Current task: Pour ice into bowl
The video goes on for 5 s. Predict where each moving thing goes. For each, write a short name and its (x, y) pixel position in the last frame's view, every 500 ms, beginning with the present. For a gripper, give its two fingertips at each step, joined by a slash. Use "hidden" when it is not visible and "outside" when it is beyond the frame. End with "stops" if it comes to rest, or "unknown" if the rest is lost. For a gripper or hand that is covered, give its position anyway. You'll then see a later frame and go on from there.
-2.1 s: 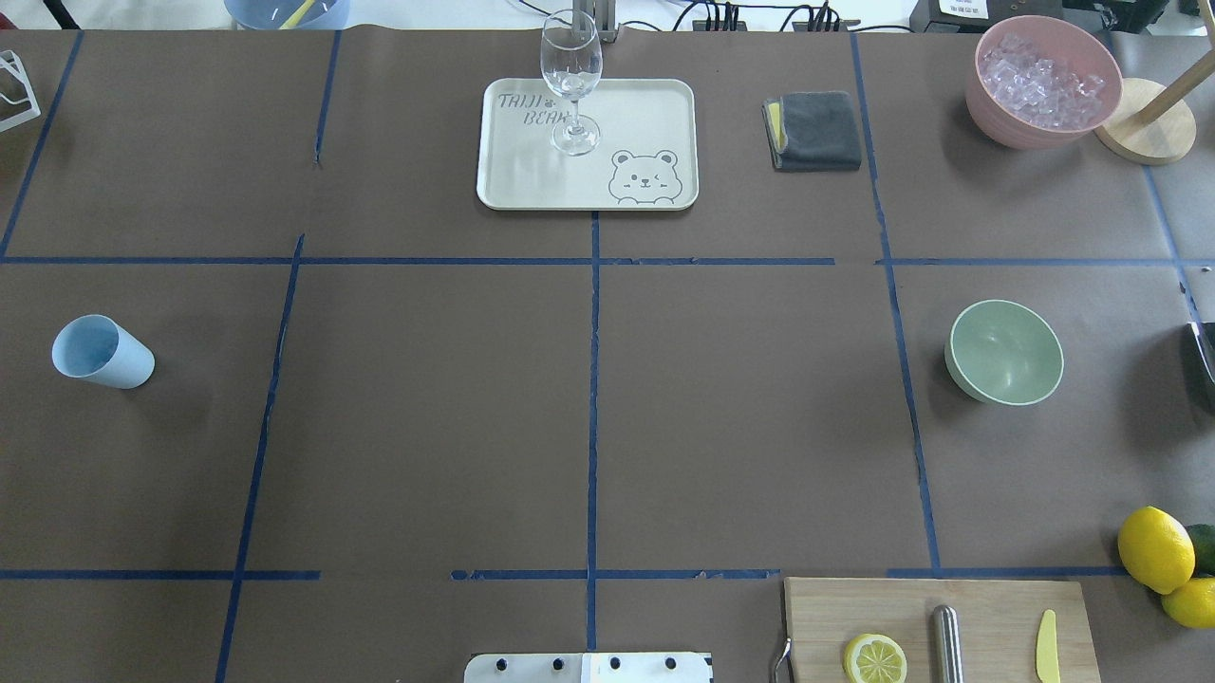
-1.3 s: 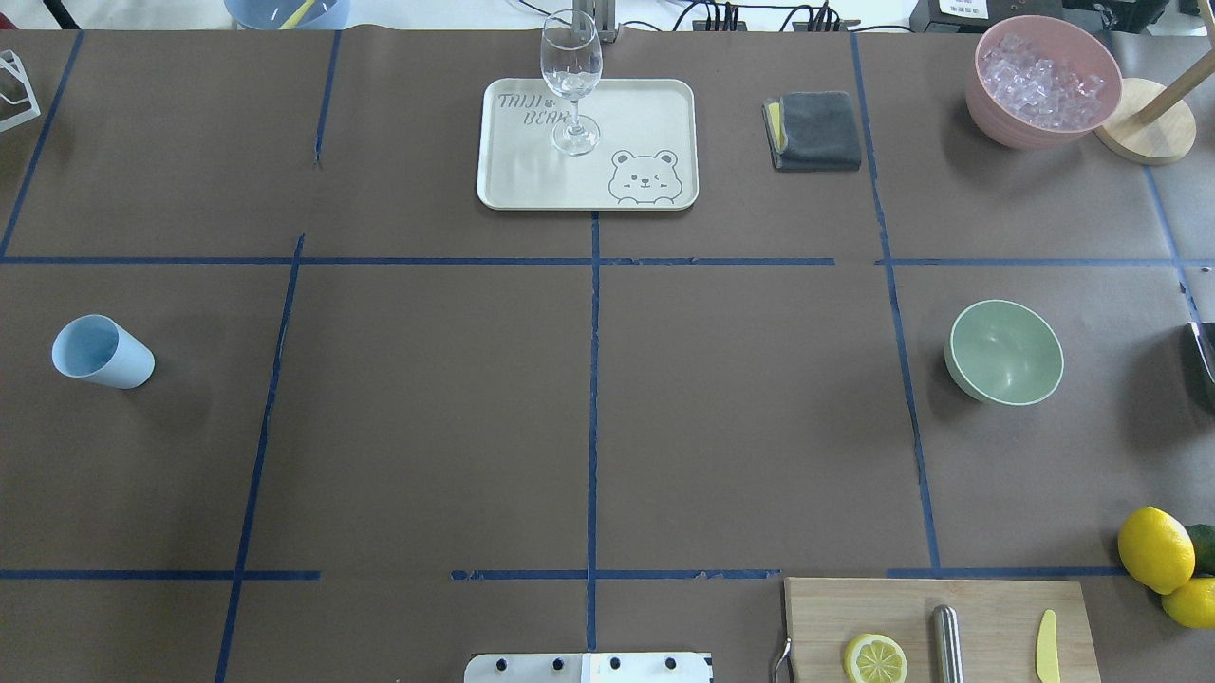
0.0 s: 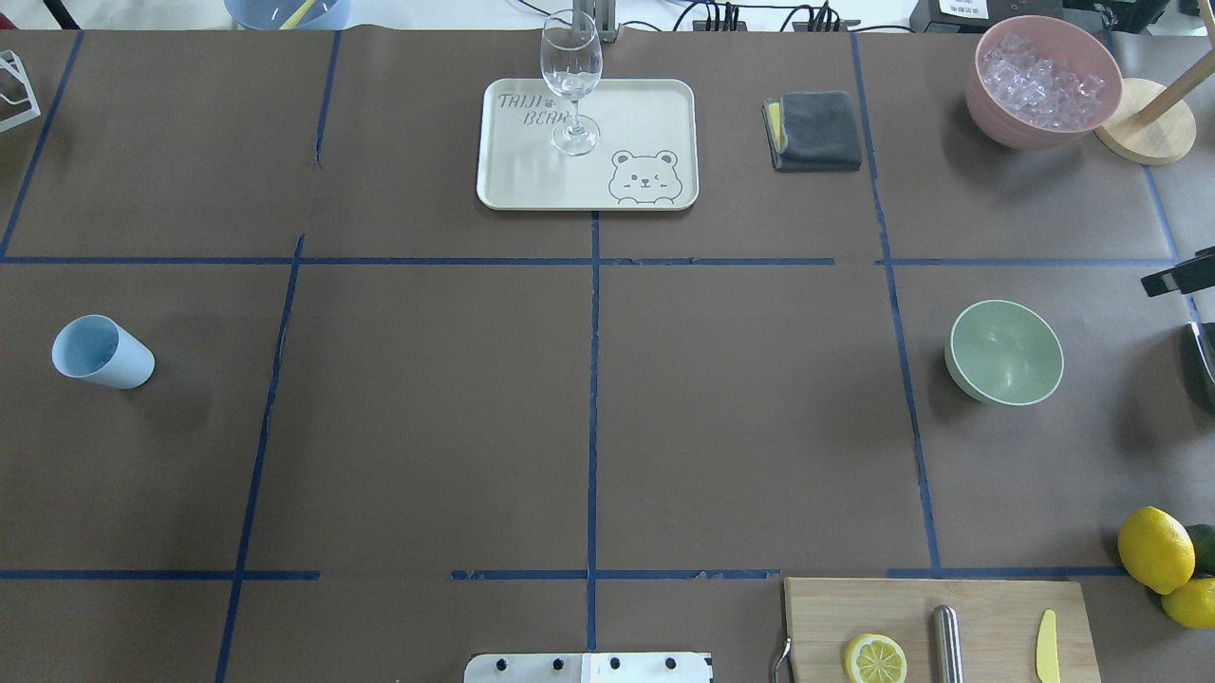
green bowl: (1004, 353) (1004, 353) (1004, 353) (1001, 353) (959, 341) (847, 305) (669, 303) (495, 337) (449, 347) stops
robot's right gripper: (1148, 292)/(1198, 268) (1018, 336)/(1075, 316) (1016, 352)/(1063, 336) (1029, 350)/(1045, 344) (1015, 333)/(1017, 332) (887, 293)/(890, 292) (710, 304)/(713, 304) (552, 341)/(555, 341) (495, 350)/(506, 350) (479, 305)/(539, 311) (663, 219)/(735, 214)

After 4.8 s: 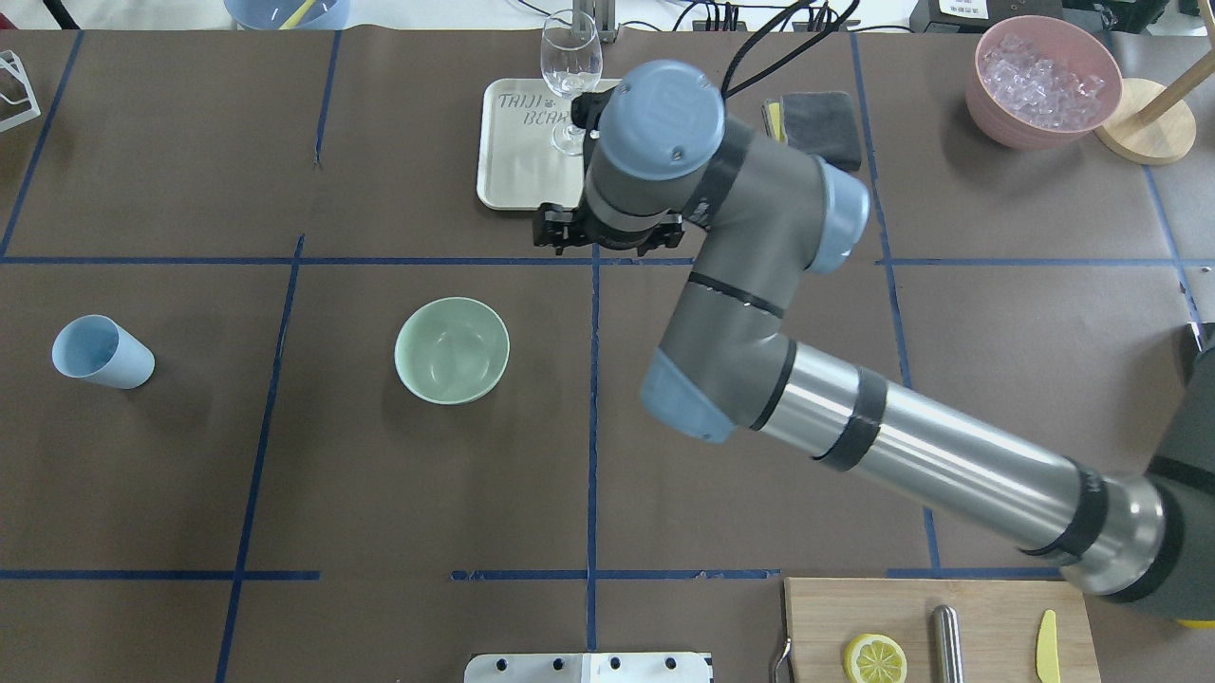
robot's left gripper: outside outside outside outside outside/(51, 253) (4, 313)/(75, 325) (24, 358)/(96, 365) (26, 368)/(98, 372) (69, 362)/(139, 365) stops
robot's right gripper: (569, 248)/(643, 249) (850, 191)/(915, 173) (1111, 208)/(1166, 177) outside outside outside outside outside outside stops

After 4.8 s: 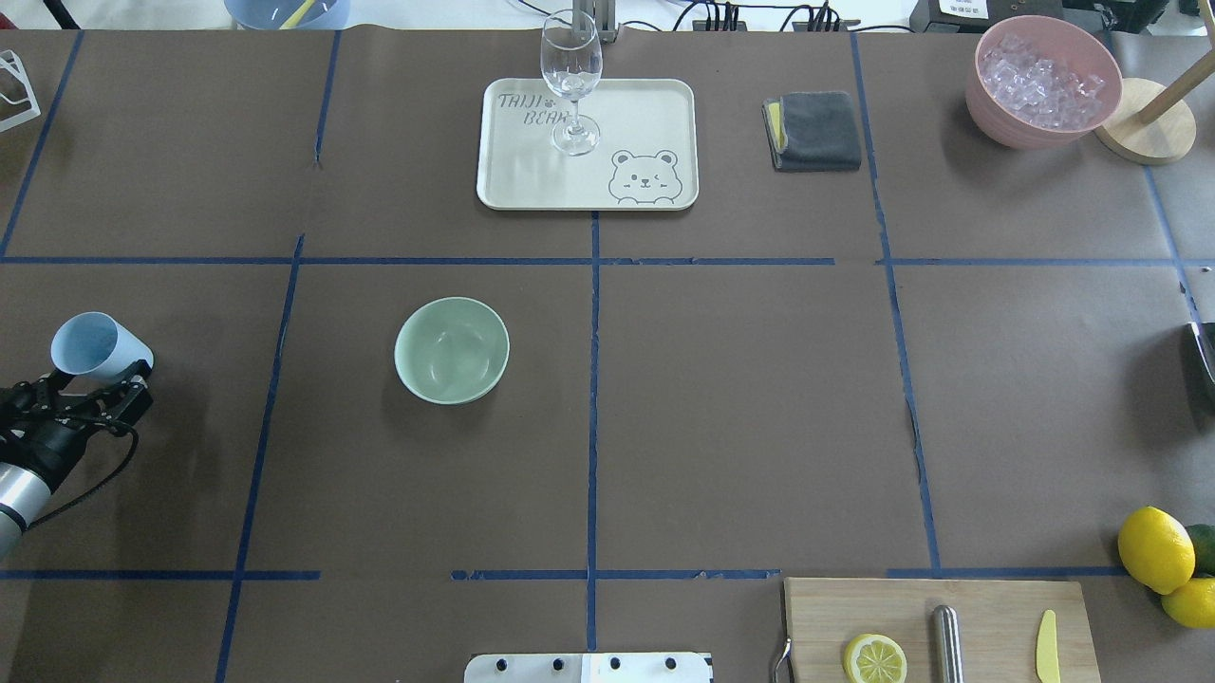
light blue cup: (101, 347) (101, 347) (101, 347) (101, 346) (101, 344) (104, 336) (118, 314) (165, 294) (249, 282) (307, 279) (329, 283)
clear ice cubes: hidden hidden hidden hidden hidden hidden hidden (168, 302) (249, 289) (305, 284) (327, 287)
robot's left gripper: (78, 363)/(146, 365) (75, 356)/(143, 358) (84, 346)/(151, 346) (82, 342)/(149, 341) (86, 342)/(151, 342) (99, 336)/(149, 336) (113, 305)/(168, 317) (154, 271)/(212, 296) (235, 261)/(289, 289) (298, 247)/(345, 282) (317, 246)/(351, 286)

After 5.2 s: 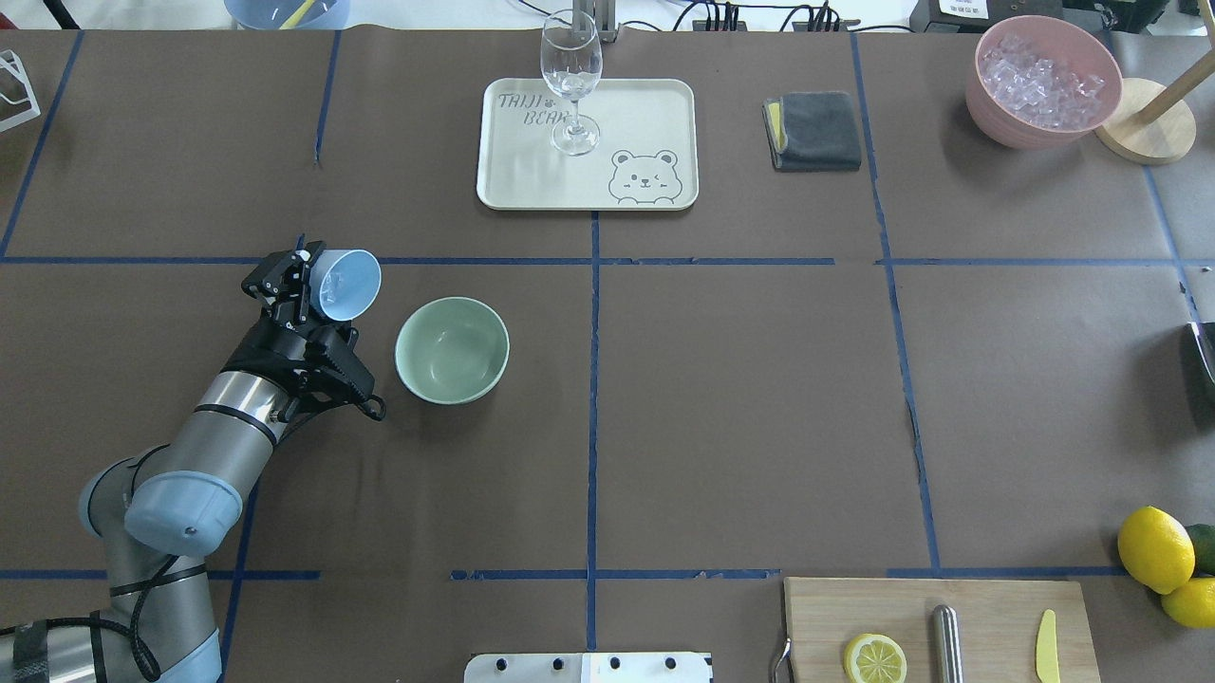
light blue cup: (340, 285) (375, 301) (383, 307) (385, 307) (386, 306) (390, 302) (396, 296) (402, 289) (401, 289) (395, 294) (283, 295)
clear ice cubes: (338, 288) (374, 304) hidden hidden hidden (459, 362) stops
robot's left gripper: (324, 246)/(353, 287) (364, 261)/(383, 300) (383, 269)/(388, 306) (397, 271)/(390, 304) (401, 273)/(385, 302) (401, 273)/(383, 301) (401, 263)/(386, 293) (389, 240)/(406, 280) (398, 255)/(445, 295) (395, 279)/(447, 299) (282, 281)/(332, 291)

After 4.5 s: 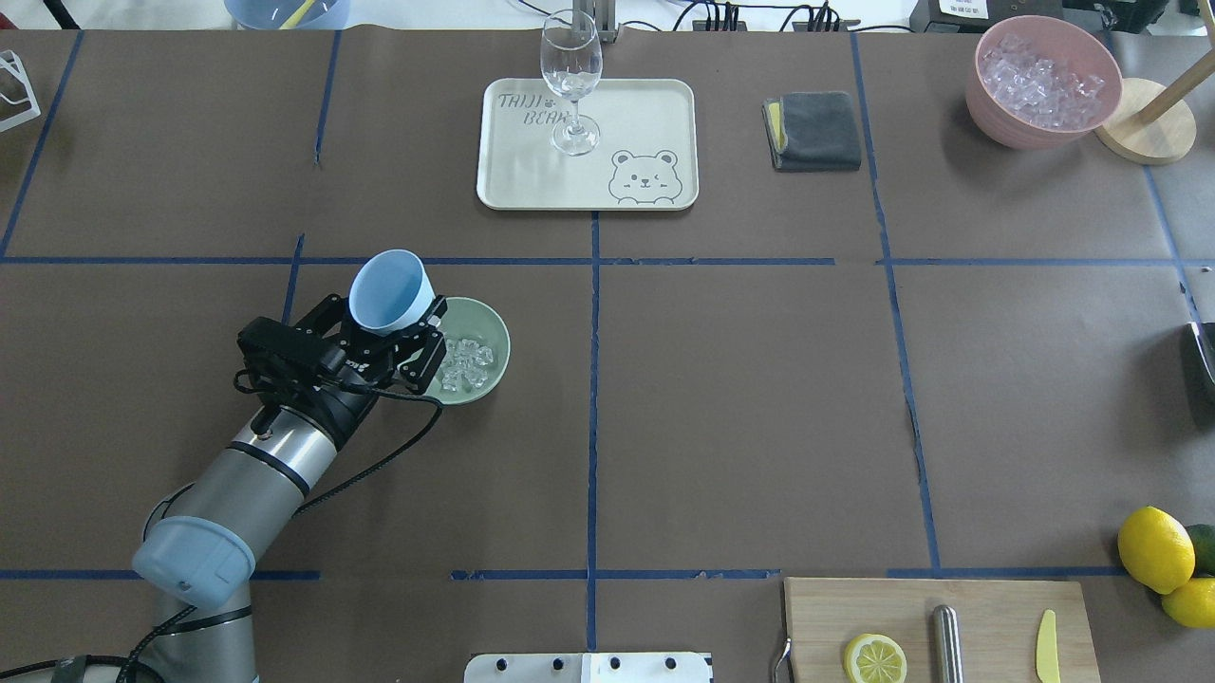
light blue cup: (395, 294) (274, 296) (154, 297) (71, 303) (68, 311) (73, 316) (79, 319) (92, 329) stops
robot's left gripper: (390, 280)/(442, 299) (270, 281)/(320, 290) (125, 280)/(177, 283) (69, 298)/(120, 298) (61, 307)/(113, 308) (67, 309)/(119, 310) (75, 314)/(126, 315) (67, 320)/(134, 321) (58, 318)/(130, 320) (35, 294)/(110, 305) outside/(67, 252)

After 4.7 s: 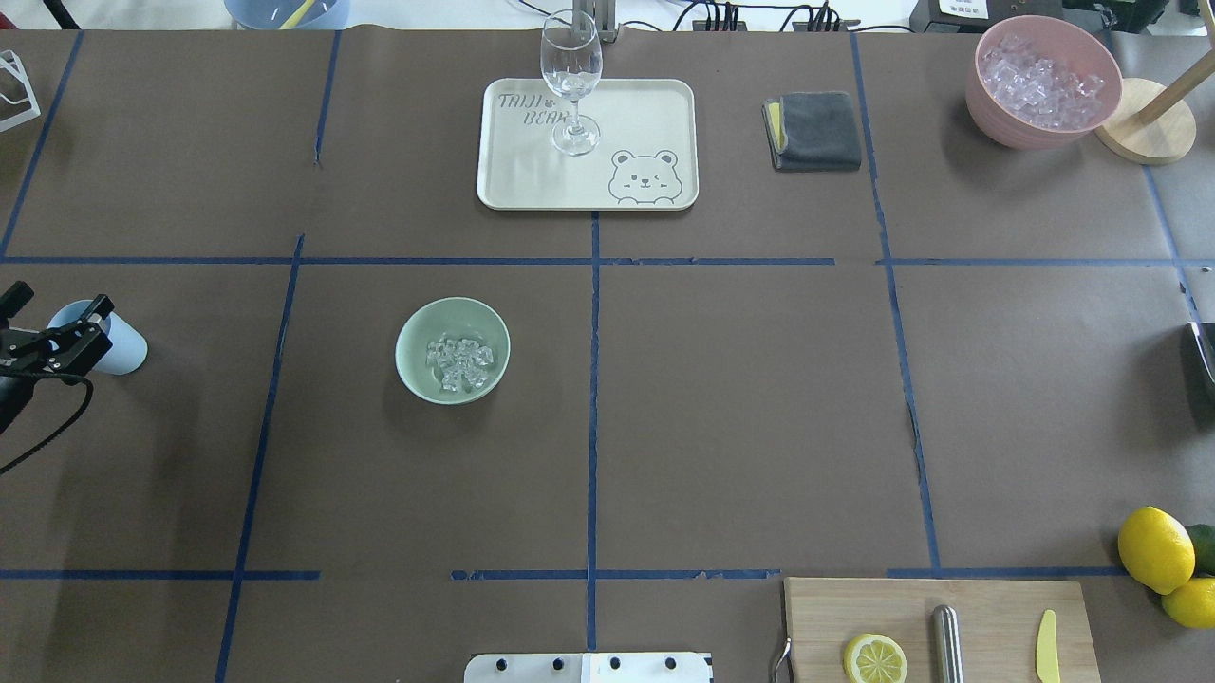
robot's left gripper: (26, 273)/(102, 289) outside/(24, 226) outside outside outside outside outside outside stops
robot's right gripper: outside outside outside outside (1145, 228)/(1190, 205) (902, 222)/(957, 211) (702, 257)/(772, 252) (547, 298)/(627, 294) (469, 319)/(543, 318) (476, 336)/(538, 334) (499, 346)/(510, 346)

